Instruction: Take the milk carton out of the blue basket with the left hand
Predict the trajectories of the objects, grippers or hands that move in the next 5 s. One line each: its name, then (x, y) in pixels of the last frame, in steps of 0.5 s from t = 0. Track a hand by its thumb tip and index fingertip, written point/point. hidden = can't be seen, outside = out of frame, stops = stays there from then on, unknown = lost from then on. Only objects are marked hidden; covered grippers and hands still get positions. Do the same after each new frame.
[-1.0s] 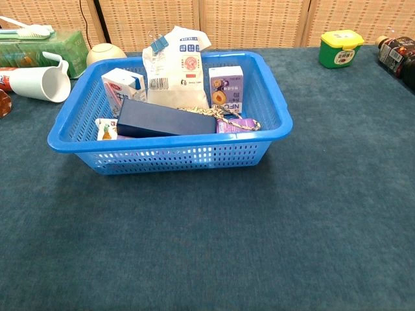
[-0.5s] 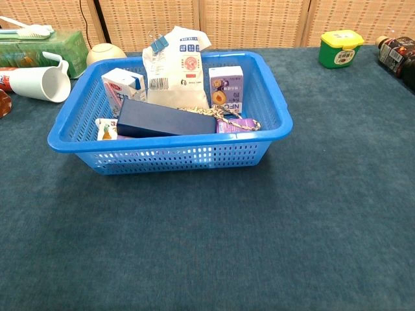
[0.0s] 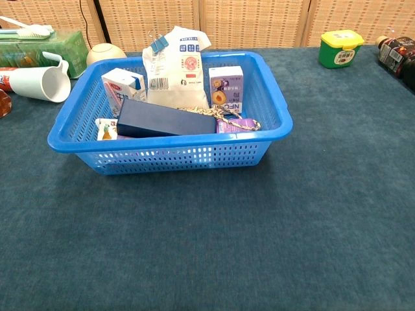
white milk carton: (126, 95) (126, 95) (126, 95) (126, 95) (127, 94) (121, 81) (90, 54) (30, 47) (30, 99) (40, 102) (37, 103)
left robot hand: outside (69, 76)/(101, 17) (102, 97)/(130, 57) (115, 105)/(142, 67) (119, 109)/(141, 76) (121, 92)/(132, 66) (88, 63)/(95, 36) (23, 54)/(30, 28) (30, 107)/(40, 85) (32, 113)/(57, 83) outside

